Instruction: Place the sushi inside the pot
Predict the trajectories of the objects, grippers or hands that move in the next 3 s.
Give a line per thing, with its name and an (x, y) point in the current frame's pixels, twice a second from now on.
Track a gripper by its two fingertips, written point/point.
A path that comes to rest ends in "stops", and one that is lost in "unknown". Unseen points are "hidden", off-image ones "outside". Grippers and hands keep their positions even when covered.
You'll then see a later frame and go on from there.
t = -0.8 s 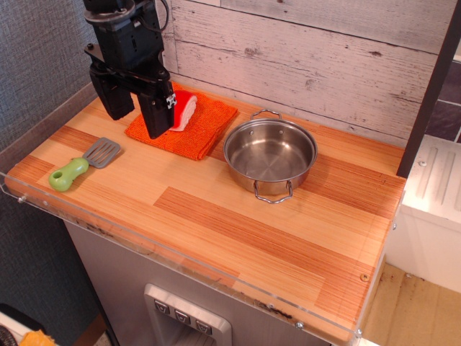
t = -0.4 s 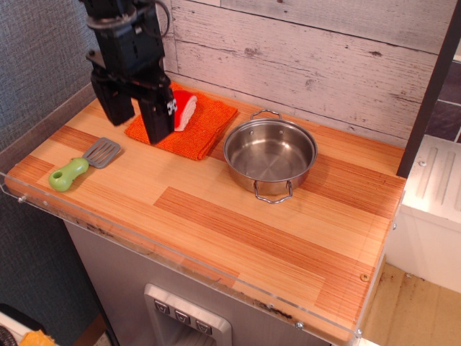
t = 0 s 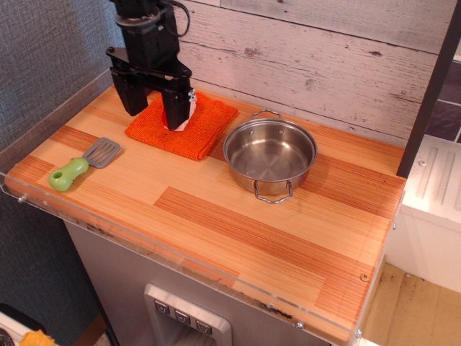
red and white sushi: (179, 111) (179, 111) (179, 111) (195, 93) (257, 98) (280, 150) (280, 163)
black robot gripper: (138, 112)/(175, 127) (148, 101)/(185, 114) (161, 118)/(190, 127) (179, 101)/(208, 110) (241, 108)/(269, 121) (236, 115)/(272, 131) (197, 79)/(238, 94)

